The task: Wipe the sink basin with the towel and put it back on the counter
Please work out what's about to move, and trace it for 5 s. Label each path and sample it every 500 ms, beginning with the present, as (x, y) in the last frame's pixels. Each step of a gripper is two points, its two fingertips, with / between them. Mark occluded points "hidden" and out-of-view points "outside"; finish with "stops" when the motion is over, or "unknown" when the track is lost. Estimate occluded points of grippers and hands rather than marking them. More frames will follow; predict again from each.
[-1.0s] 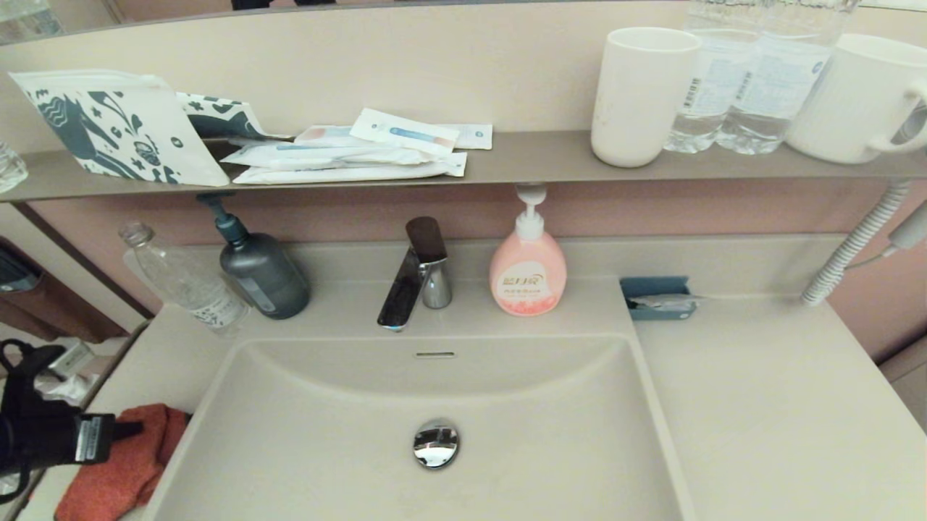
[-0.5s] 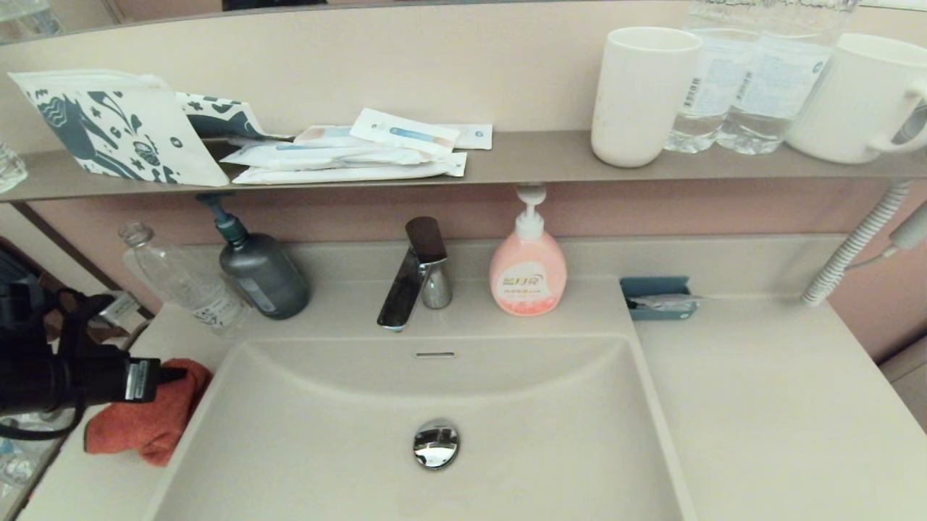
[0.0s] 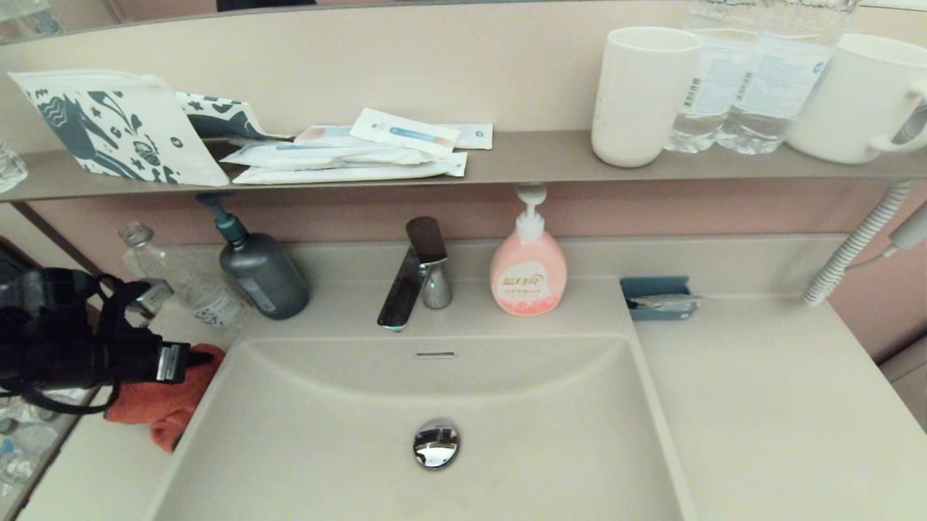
red-orange towel: (165, 394) (156, 407) (139, 432) (128, 440) (118, 446) (117, 453) (127, 457) stops
robot's left gripper: (209, 358)/(211, 358) (193, 382)/(194, 382) (159, 402)/(161, 402) (148, 400)/(150, 400) (118, 405)/(120, 405) (114, 428)/(116, 428) (114, 435)/(148, 435) (110, 409)/(168, 413) (108, 407)/(152, 410) (145, 410)/(146, 410) (175, 403)/(176, 402)

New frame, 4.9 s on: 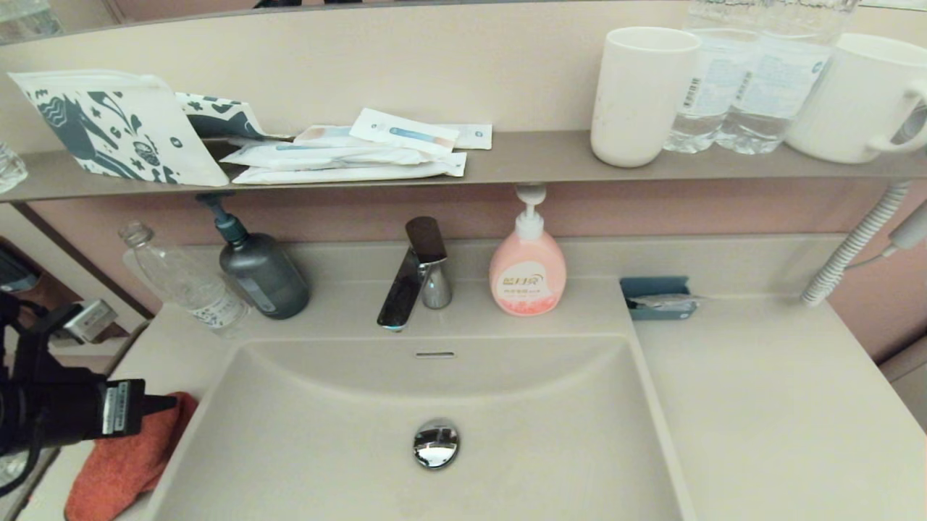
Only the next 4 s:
robot's left gripper: (174, 404)/(175, 403) (163, 401)/(164, 401) (50, 509)/(52, 509) outside outside outside outside stops

